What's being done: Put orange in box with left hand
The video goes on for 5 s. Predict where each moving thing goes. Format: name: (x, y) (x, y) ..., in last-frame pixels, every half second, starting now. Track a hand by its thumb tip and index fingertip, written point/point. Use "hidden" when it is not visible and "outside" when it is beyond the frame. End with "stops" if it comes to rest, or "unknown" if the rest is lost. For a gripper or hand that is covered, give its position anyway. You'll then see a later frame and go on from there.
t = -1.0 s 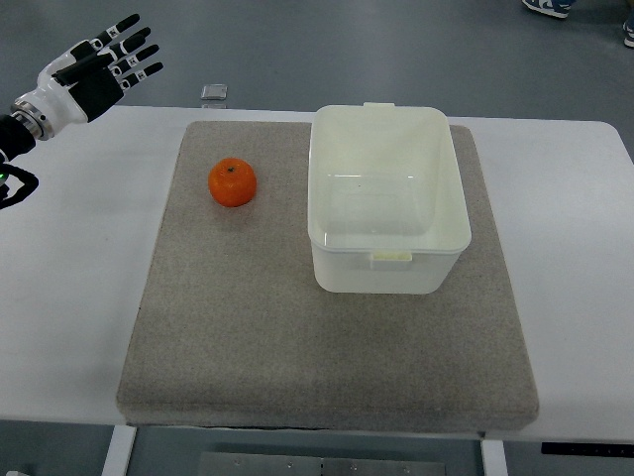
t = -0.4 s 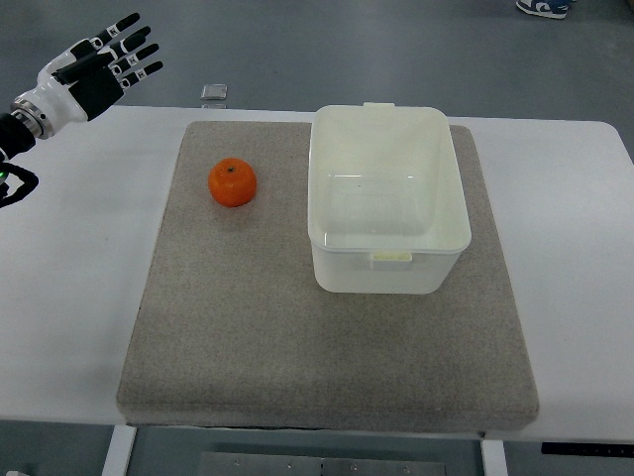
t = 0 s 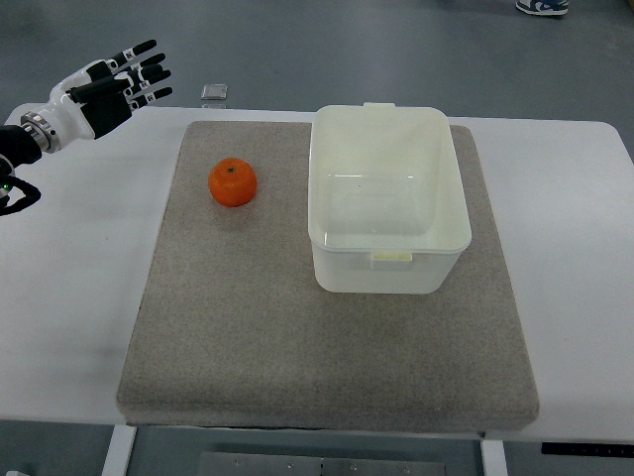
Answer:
orange: (232, 182) (232, 182) (232, 182) (232, 182) (232, 182) (232, 183) (216, 136) (262, 75) (345, 118) (376, 161) (385, 181)
left five-fingered robot hand: (161, 69)/(155, 43) (178, 107)/(174, 53) (205, 150)/(219, 81) (210, 192)/(245, 126) (221, 208)/(261, 148) (221, 209)/(254, 168) (207, 163)/(241, 122) (250, 107)/(291, 59) (325, 150)/(378, 106) (355, 190)/(407, 152) (365, 209)/(415, 172)

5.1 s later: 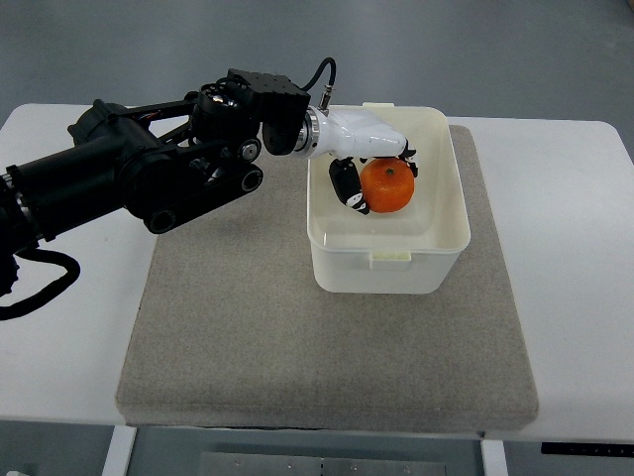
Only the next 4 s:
orange: (386, 184) (383, 197) (356, 196) (344, 195) (347, 218) stops
left five-fingered robot hand: (367, 212)/(416, 175) (363, 222)/(413, 186) (362, 194)/(426, 129) (346, 149)/(383, 70) (317, 104)/(314, 23) (256, 95)/(244, 46) (231, 95)/(226, 65) (211, 83)/(203, 54) (194, 77)/(184, 51)

